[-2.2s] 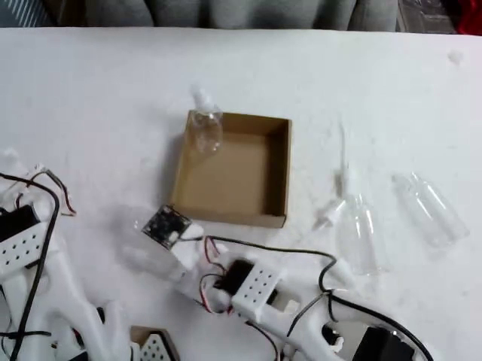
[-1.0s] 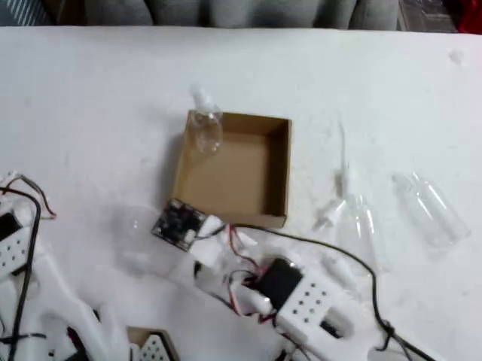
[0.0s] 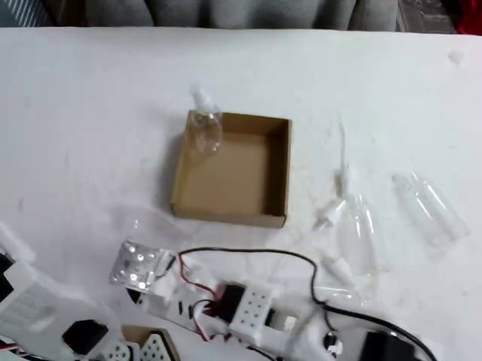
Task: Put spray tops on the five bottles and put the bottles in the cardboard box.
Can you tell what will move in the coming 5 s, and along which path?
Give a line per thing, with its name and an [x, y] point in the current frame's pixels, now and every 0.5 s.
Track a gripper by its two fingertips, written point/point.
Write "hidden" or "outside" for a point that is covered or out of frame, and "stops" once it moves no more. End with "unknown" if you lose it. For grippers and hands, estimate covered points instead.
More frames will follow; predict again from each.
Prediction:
clear plastic bottle: [151, 232] [151, 232] [151, 232] [151, 232] [151, 232] [151, 232] [151, 232] [151, 232] [151, 232] [149, 234] [143, 240]
left gripper: outside outside outside outside outside outside [17, 203]/[40, 201] [56, 216]/[90, 210] [94, 230]/[140, 219] [118, 239]/[167, 228] [119, 242]/[160, 234]
right gripper: [127, 290]/[130, 281] [125, 289]/[129, 280] [124, 287]/[128, 278] [135, 284]/[139, 275] [163, 278]/[167, 269] [190, 273]/[195, 264] [217, 267]/[223, 258] [242, 261]/[250, 253] [267, 255]/[277, 248] [282, 251]/[294, 244] [282, 251]/[294, 244]

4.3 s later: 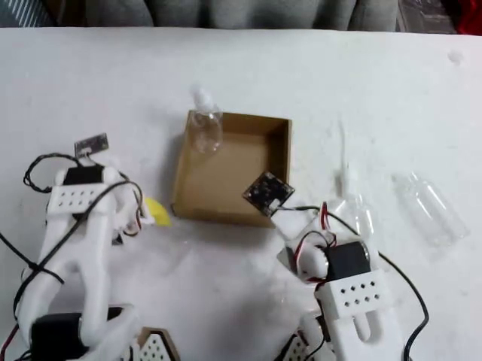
clear plastic bottle: [151, 232] [145, 238] [139, 244] [130, 234] [133, 228] [138, 227] [136, 228] [136, 232] [134, 233] stops
left gripper: [117, 238]/[169, 225] [118, 241]/[163, 232] [119, 244]/[157, 238] [112, 231]/[152, 232] [111, 222]/[158, 221] [113, 211]/[161, 208] [114, 211]/[162, 214] [123, 214]/[162, 216] [121, 213]/[160, 214] stops
right gripper: [282, 251]/[294, 244] [282, 251]/[294, 244] [282, 251]/[294, 244] [312, 238]/[334, 231] [322, 232]/[347, 226] [322, 232]/[347, 226] [322, 232]/[347, 226] [322, 232]/[347, 226] [328, 226]/[343, 222] [320, 212]/[337, 208] [280, 165]/[300, 162]

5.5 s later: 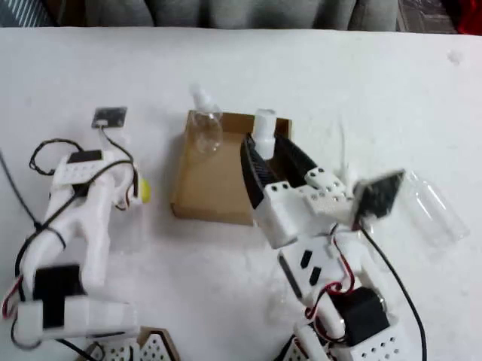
clear plastic bottle: [127, 217] [121, 185] [139, 165] [161, 176] [174, 186] stops
white spray top: [264, 138] [328, 117] [379, 64] [241, 41] [188, 42] [168, 38] [174, 69] [177, 110] [182, 125] [183, 130] [185, 149]
left gripper: [110, 200]/[146, 201] [107, 156]/[145, 156] [130, 138]/[173, 144] [154, 147]/[197, 162] [169, 156]/[212, 178] [170, 156]/[215, 177] [169, 156]/[212, 177] [168, 159]/[211, 176] [167, 157]/[210, 174] stops
right gripper: [246, 134]/[277, 135] [301, 106]/[344, 112] [349, 56]/[397, 65] [210, 40]/[261, 36] [161, 41]/[206, 32] [144, 36]/[183, 27] [151, 67]/[185, 56] [159, 110]/[186, 101] [164, 125]/[191, 117] [165, 131]/[193, 122] [167, 150]/[198, 141]

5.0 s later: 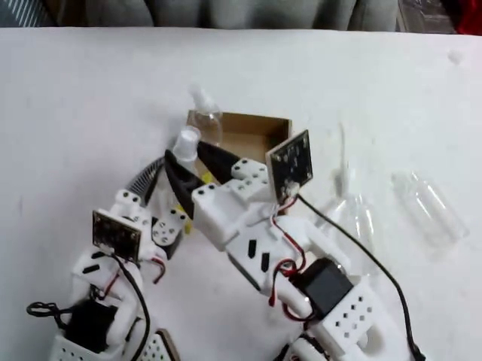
clear plastic bottle: [172, 184] [172, 184] [172, 184] [168, 183] [169, 180] [172, 164] [173, 135] [180, 123] [197, 133] [197, 143] [200, 145]
white spray top: [185, 149] [186, 159] [182, 150] [175, 149] [174, 146] [174, 130] [173, 98] [182, 86] [199, 98] [201, 112] [204, 115]
left gripper: [166, 156]/[209, 172] [166, 157]/[209, 173] [166, 156]/[209, 172] [160, 155]/[203, 168] [160, 151]/[205, 161] [161, 134]/[207, 143] [159, 106]/[206, 113] [168, 93]/[212, 99] [185, 106]/[222, 113] [188, 116]/[224, 122] [190, 120]/[226, 126]
right gripper: [167, 150]/[198, 141] [165, 158]/[201, 150] [159, 183]/[200, 153] [214, 170]/[223, 166] [252, 189]/[259, 186] [282, 216]/[289, 212] [297, 224]/[304, 220] stops

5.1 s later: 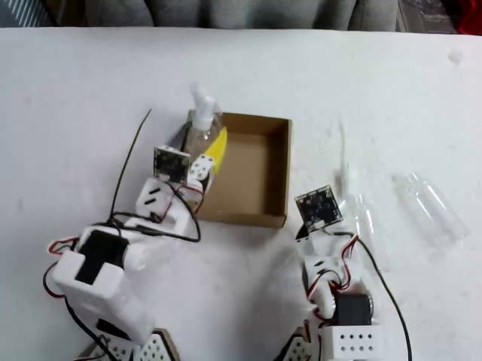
clear plastic bottle: [201, 146] [202, 145] [202, 146] [203, 148] [203, 149] [204, 150] [204, 152] [202, 157] stops
white spray top: [204, 115] [205, 114] [205, 115] [206, 117] [206, 119] [206, 121] [205, 123] [202, 128] stops
left gripper: [191, 121]/[226, 127] [191, 120]/[227, 125] [191, 120]/[227, 125] [190, 123]/[227, 129] [189, 126]/[230, 132] [189, 130]/[233, 135] [188, 131]/[234, 136] [189, 130]/[232, 136] [182, 145]/[222, 151] [163, 175]/[202, 182] [144, 205]/[182, 212]

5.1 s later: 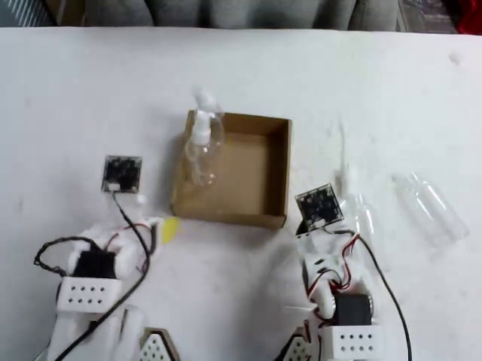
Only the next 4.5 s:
left gripper: [140, 211]/[178, 218] [136, 232]/[150, 234] [137, 235]/[150, 236] [146, 236]/[158, 238] [190, 242]/[197, 247] [234, 249]/[237, 256] [272, 249]/[270, 276] [295, 248]/[290, 297] [309, 256]/[304, 298] [323, 265]/[319, 300]
right gripper: [300, 223]/[307, 219] [320, 219]/[333, 213] [357, 205]/[391, 196] [366, 218]/[403, 207] outside outside outside outside outside outside

